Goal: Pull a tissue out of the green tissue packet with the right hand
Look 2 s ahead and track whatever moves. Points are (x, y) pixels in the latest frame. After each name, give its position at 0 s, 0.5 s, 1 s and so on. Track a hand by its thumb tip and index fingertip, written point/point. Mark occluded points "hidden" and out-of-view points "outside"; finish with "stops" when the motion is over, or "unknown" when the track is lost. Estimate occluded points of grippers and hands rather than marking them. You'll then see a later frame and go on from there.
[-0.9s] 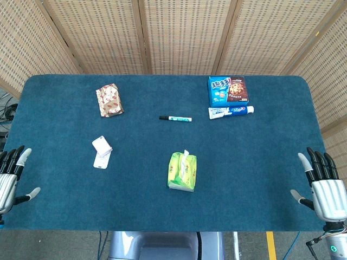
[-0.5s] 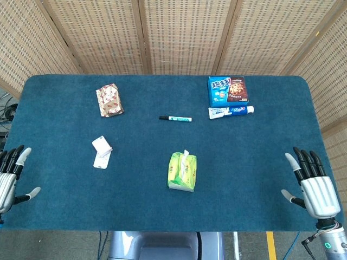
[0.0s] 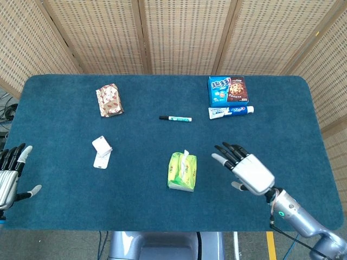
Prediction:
white tissue: (184, 162) (184, 162) hidden (179, 162) (179, 133)
right robot hand: (232, 184)/(213, 155) (188, 179)/(173, 165) (181, 168)/(173, 164) (178, 154)/(172, 148) (187, 115)/(181, 107)

